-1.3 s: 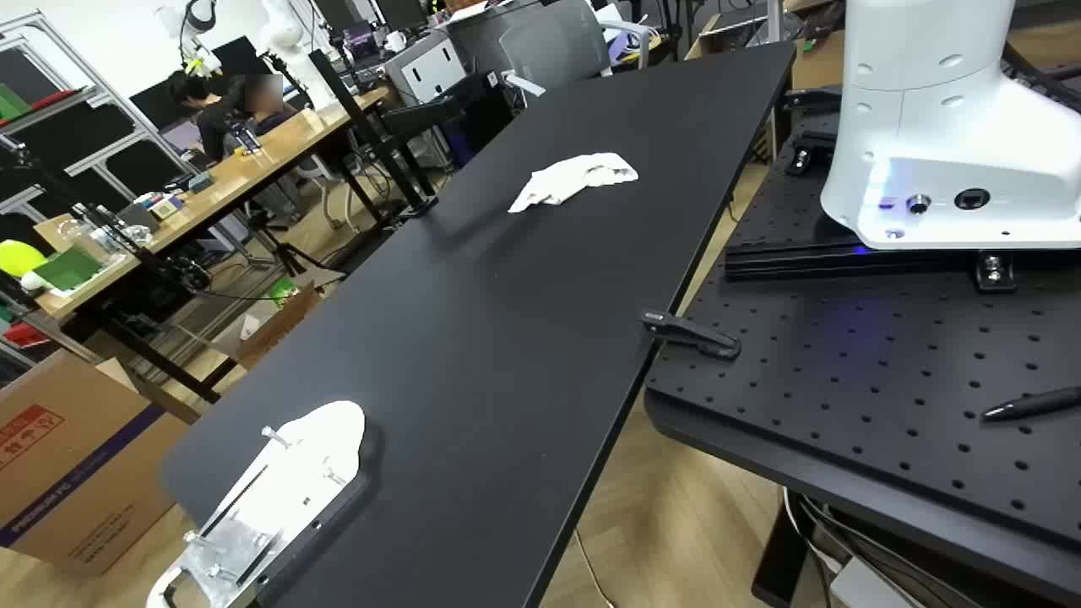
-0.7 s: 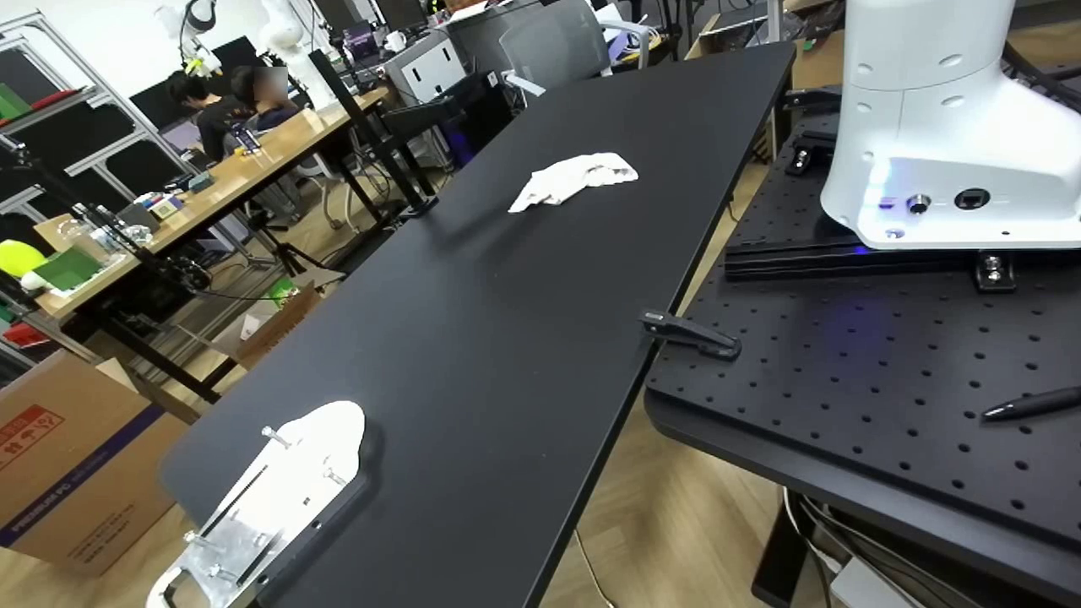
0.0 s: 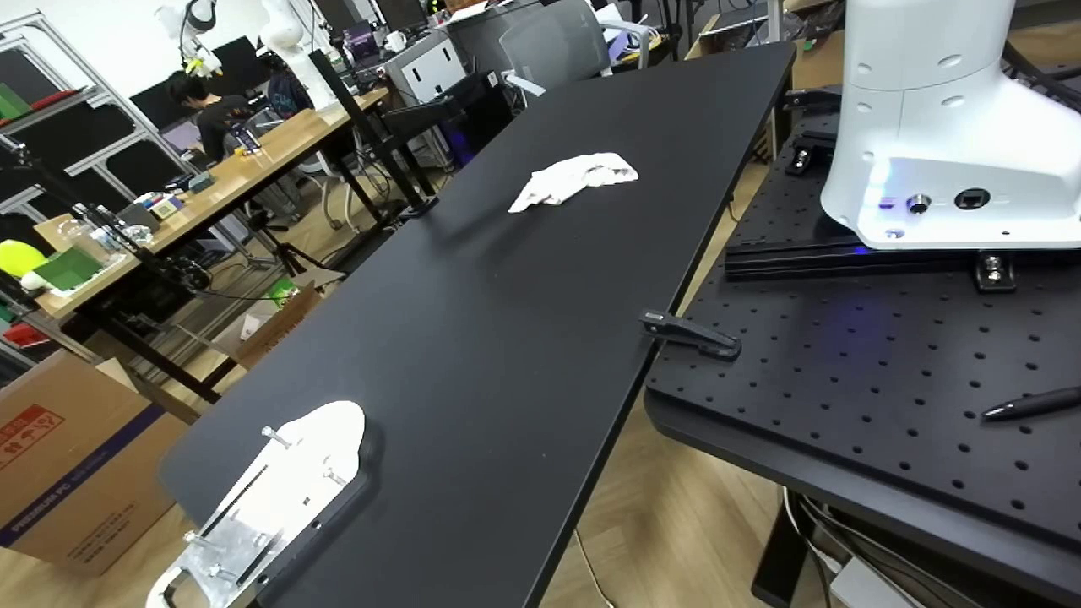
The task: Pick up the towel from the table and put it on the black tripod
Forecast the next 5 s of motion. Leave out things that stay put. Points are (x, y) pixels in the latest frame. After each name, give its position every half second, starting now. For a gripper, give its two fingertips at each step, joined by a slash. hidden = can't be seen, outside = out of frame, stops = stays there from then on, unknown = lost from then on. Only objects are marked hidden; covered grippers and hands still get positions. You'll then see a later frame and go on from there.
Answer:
white towel: (573, 177) (573, 177) (573, 177) (573, 177) (573, 177) (573, 177) (573, 178) (573, 179) (565, 180) (553, 173) (533, 148)
black robot gripper: outside outside outside (543, 68)/(551, 47) (540, 136)/(546, 112) (552, 162)/(555, 139) (571, 171)/(571, 150) (591, 177)/(588, 163) (587, 173)/(586, 165) (575, 160)/(575, 155) (550, 126)/(550, 120)

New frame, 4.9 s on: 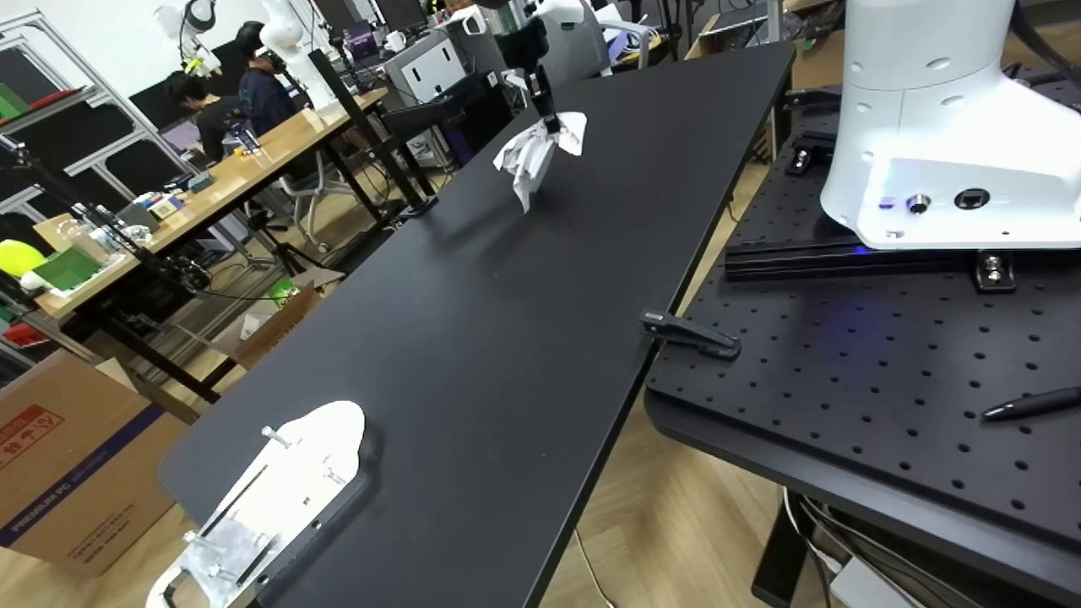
white towel: (537, 154) (502, 113) (465, 73) (445, 55) (429, 42) (442, 67) (433, 78) (442, 90) (447, 99) (451, 111) (453, 111)
black robot gripper: (554, 132)/(554, 127) (518, 85)/(518, 80) (476, 37)/(476, 32) outside outside (449, 44)/(451, 39) (433, 61)/(434, 56) (443, 82)/(445, 77) (453, 93)/(455, 87) (447, 91)/(454, 78) (419, 73)/(431, 63)

